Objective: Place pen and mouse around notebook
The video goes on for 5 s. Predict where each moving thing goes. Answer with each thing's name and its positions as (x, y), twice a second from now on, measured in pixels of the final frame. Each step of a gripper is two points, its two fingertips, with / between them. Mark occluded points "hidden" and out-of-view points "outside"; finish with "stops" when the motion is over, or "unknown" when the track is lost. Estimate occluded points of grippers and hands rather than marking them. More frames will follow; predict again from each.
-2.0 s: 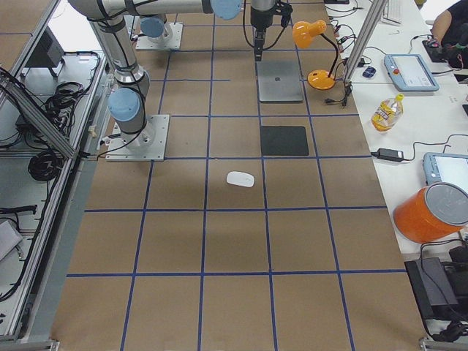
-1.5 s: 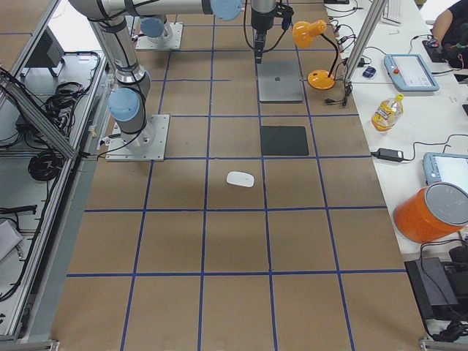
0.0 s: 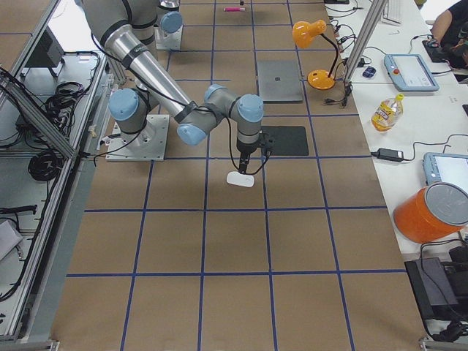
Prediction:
white computer mouse: (241, 179) (241, 179) (241, 179) (246, 175) (264, 160) (279, 146) (288, 133) (287, 137) stops
pink pen: (234, 10) (234, 10) (234, 10) (234, 9) (235, 6) (235, 7) (234, 13) (234, 33) hidden hidden hidden
robot's left gripper: (240, 1)/(242, 8) (237, 7)/(239, 14) (236, 12)/(237, 16) (236, 14)/(237, 15) (237, 10)/(237, 11) (237, 10)/(238, 11) (235, 17)/(237, 18) (235, 35)/(237, 36) (239, 57)/(242, 58) (239, 71)/(242, 72) (235, 77)/(238, 78)
robot's right gripper: (247, 156)/(243, 174) (246, 167)/(242, 185) (246, 172)/(242, 189) (245, 176)/(243, 187) (262, 167)/(261, 178) (285, 137)/(286, 148) (291, 130)/(292, 140) (290, 131)/(291, 142) (290, 123)/(291, 139) (268, 80)/(267, 95) (243, 52)/(239, 65)

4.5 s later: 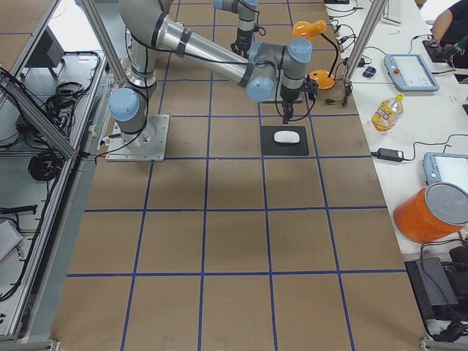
robot's left gripper: (240, 70)/(243, 71) (236, 77)/(238, 78) (234, 74)/(243, 76) (239, 50)/(254, 55) (244, 21)/(255, 26) (244, 2)/(249, 10) outside stops
robot's right gripper: (270, 83)/(269, 98) (244, 53)/(240, 65) (248, 49)/(245, 62) (255, 45)/(253, 59) stops

